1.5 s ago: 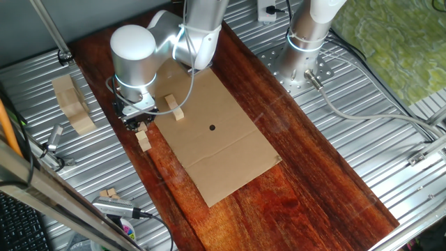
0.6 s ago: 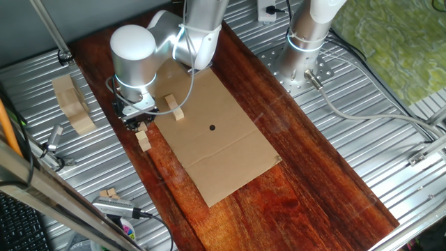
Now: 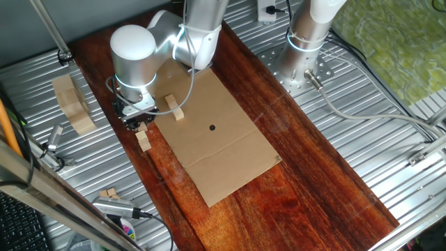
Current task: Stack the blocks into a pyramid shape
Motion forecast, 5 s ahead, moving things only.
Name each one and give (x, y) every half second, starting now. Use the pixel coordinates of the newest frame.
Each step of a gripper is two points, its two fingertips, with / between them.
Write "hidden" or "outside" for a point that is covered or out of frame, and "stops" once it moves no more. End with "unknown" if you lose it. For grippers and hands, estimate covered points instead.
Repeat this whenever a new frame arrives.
wooden cube: (141, 127) (141, 123) (141, 119) (141, 117) (142, 116) (145, 113) (151, 107) (151, 107) (155, 105) (159, 103) (164, 103)
gripper: (146, 126)/(137, 130) (146, 125)/(137, 129) (148, 114)/(139, 117) (148, 114)/(138, 118) (147, 115)/(138, 119) (147, 115)/(138, 119) (155, 108)/(147, 110) (156, 107)/(148, 109) (159, 105)/(151, 107) (164, 105)/(156, 107) (168, 102)/(161, 105)

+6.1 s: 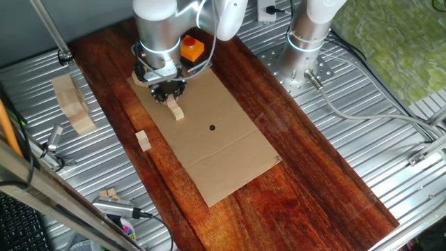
gripper: (174, 101)/(167, 103) (175, 101)/(167, 103) (176, 100)/(168, 103) (176, 100)/(168, 103) (175, 100)/(168, 103) (175, 100)/(168, 103) (176, 100)/(166, 105) (179, 99)/(164, 105) (181, 97)/(165, 103) (182, 95)/(161, 103) (168, 108)/(151, 113)

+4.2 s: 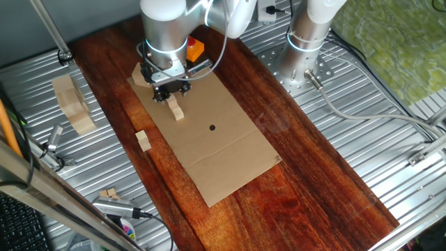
gripper: (182, 96)/(166, 102) (176, 101)/(157, 109) (164, 111)/(147, 117) (157, 121)/(141, 127) (157, 129)/(140, 135) (156, 129)/(139, 136) (153, 130)/(138, 137) (153, 131)/(137, 138) (153, 131)/(137, 138) (150, 133)/(140, 138) (148, 129)/(141, 132)

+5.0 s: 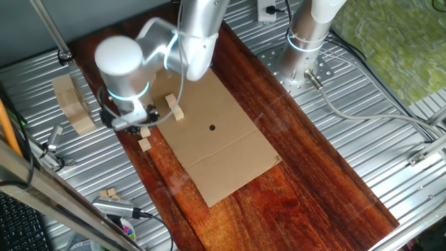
pale wooden cube: (144, 131) (146, 125) (154, 116) (167, 109) (171, 107) (175, 106) stops
gripper: (148, 129)/(141, 132) (150, 122)/(143, 126) (159, 113)/(152, 117) (171, 107)/(164, 110) (175, 105)/(168, 108) (179, 104)/(172, 107) stops

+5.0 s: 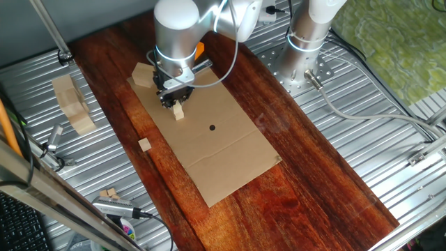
gripper: (179, 106)/(172, 108) (179, 105)/(172, 108) (179, 105)/(172, 108) (179, 106)/(172, 108) (180, 106)/(170, 110) (182, 104)/(167, 110) (184, 103)/(169, 110) (186, 101)/(171, 107) (187, 96)/(172, 103) (176, 101)/(160, 108) (159, 117)/(143, 124)

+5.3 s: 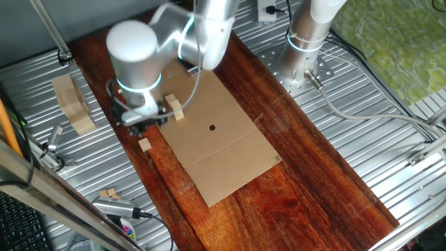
wooden cube: (145, 144) (145, 144) (145, 144) (145, 144) (146, 144) (147, 143) (146, 137) (147, 122) (154, 108) (166, 99) (171, 96)
gripper: (159, 130)/(142, 137) (156, 141)/(139, 147) (156, 141)/(139, 148) (156, 141)/(139, 148) (155, 141)/(140, 148) (151, 143)/(144, 146) (149, 136)/(141, 139) (150, 122)/(142, 125) (158, 107)/(150, 110) (170, 99)/(162, 101) (175, 96)/(167, 99)

